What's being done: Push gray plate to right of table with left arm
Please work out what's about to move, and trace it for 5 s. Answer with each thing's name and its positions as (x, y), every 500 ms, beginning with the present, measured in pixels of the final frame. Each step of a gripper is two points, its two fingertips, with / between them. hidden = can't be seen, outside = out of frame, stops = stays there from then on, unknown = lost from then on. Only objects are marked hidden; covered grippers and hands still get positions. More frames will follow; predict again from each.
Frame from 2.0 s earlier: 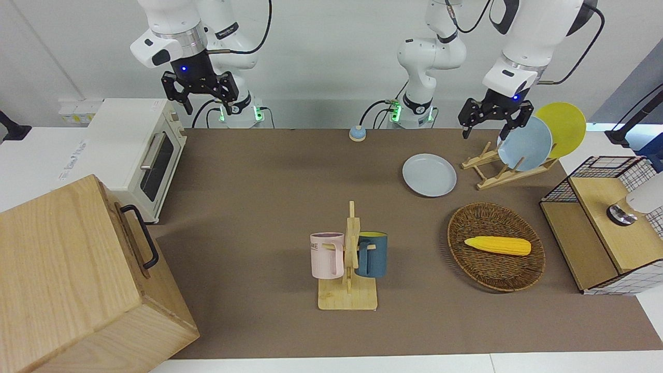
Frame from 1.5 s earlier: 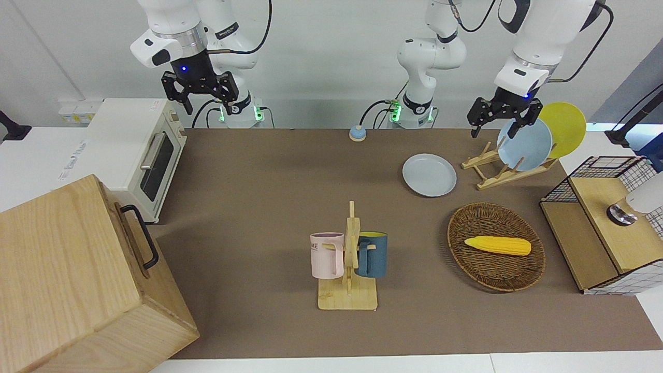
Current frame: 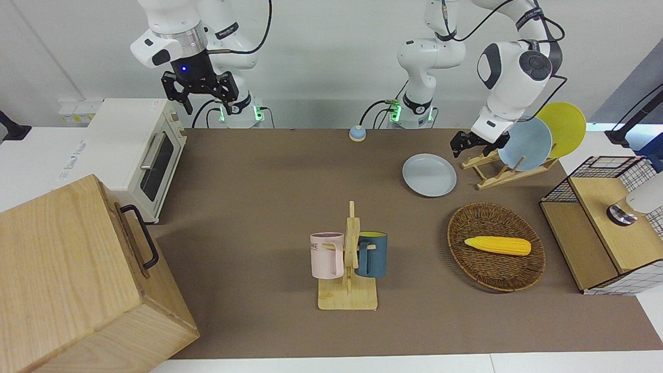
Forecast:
gray plate: (429, 175) (429, 175) (429, 175) (429, 175) (429, 175) (429, 175) (429, 175) (425, 176) (411, 177) (389, 175) (371, 174)
right gripper: (456, 156)/(485, 155) (453, 162)/(480, 161) (450, 167)/(474, 166) (448, 170)/(470, 168) (447, 172)/(464, 171) (447, 172)/(458, 172) (447, 173)/(451, 173) (445, 173)/(448, 173) (431, 173)/(434, 173) (410, 171)/(413, 171) (391, 169)/(393, 169)

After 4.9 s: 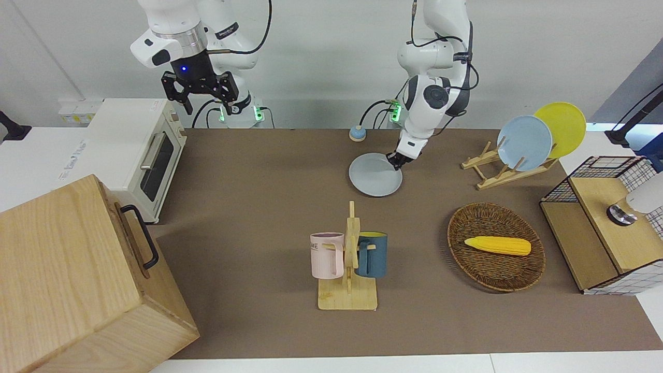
gray plate: (375, 174) (359, 173) (343, 172) (330, 171) (316, 173) (308, 176) (300, 179) stops
right gripper: (396, 170)/(398, 170) (379, 168)/(381, 168) (362, 165)/(365, 165) (348, 163)/(351, 163) (335, 164)/(337, 165) (326, 168)/(328, 168) (319, 171)/(321, 172) (315, 175)/(327, 173) (332, 178)/(354, 174) (381, 179)/(405, 176) (432, 172)/(459, 169)

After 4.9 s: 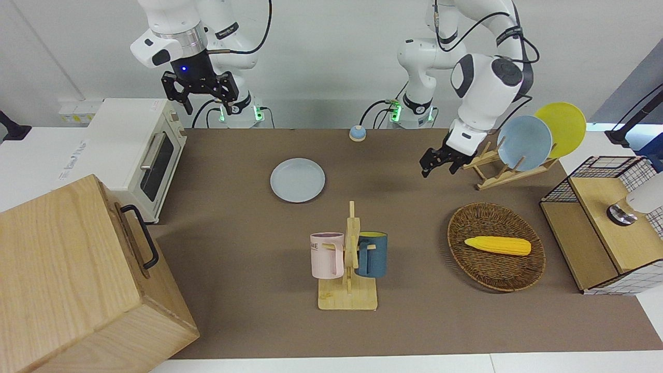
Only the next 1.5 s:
right gripper: (425, 177)/(452, 174) (453, 159)/(481, 155) (465, 151)/(494, 146) (476, 143)/(506, 138)

